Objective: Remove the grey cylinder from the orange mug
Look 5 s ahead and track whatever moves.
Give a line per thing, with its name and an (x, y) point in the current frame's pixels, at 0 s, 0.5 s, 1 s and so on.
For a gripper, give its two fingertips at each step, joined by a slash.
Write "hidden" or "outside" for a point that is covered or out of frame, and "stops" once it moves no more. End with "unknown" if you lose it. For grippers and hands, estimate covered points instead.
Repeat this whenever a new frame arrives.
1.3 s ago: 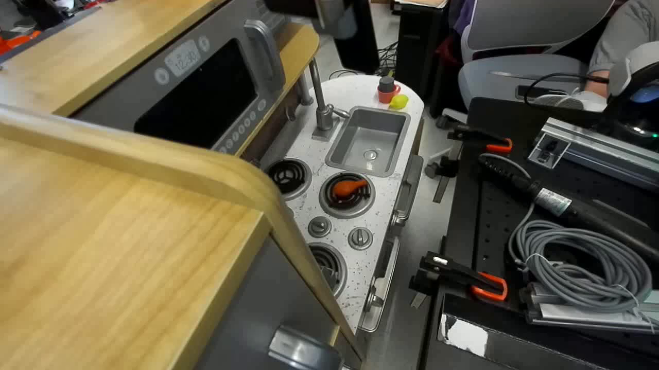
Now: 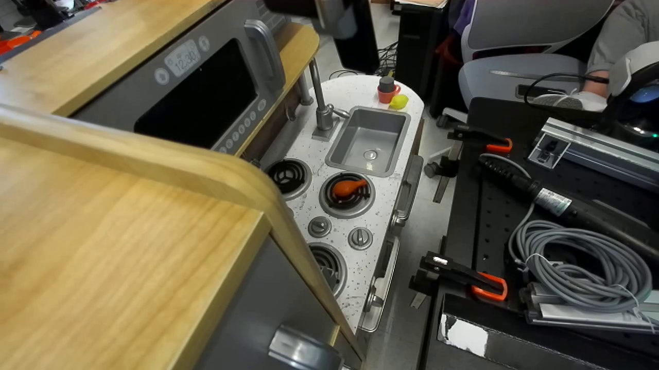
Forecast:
gripper: outside/(365, 65) outside/(365, 65) outside/(377, 25) outside outside (450, 0)/(423, 22) (459, 40)/(433, 59) (446, 56)/(419, 72) (426, 64)/(400, 78) (411, 67)/(387, 82) (400, 65)/(379, 81)

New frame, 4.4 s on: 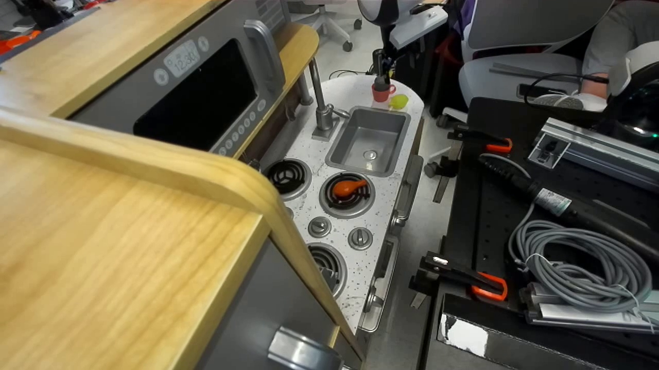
grey cylinder: (381, 88) (381, 88) (381, 88) (381, 86) (378, 72) (375, 58) (371, 67) (360, 68) (357, 73) (363, 82) (367, 86)
gripper: (413, 67)/(389, 82) (401, 65)/(379, 81) (400, 68)/(381, 87) (387, 77)/(375, 92) (379, 71)/(373, 79) (376, 46)/(369, 54) (373, 58)/(366, 65) (363, 64)/(354, 70) (362, 69)/(354, 75) (371, 79)/(361, 86) (368, 58)/(345, 72)

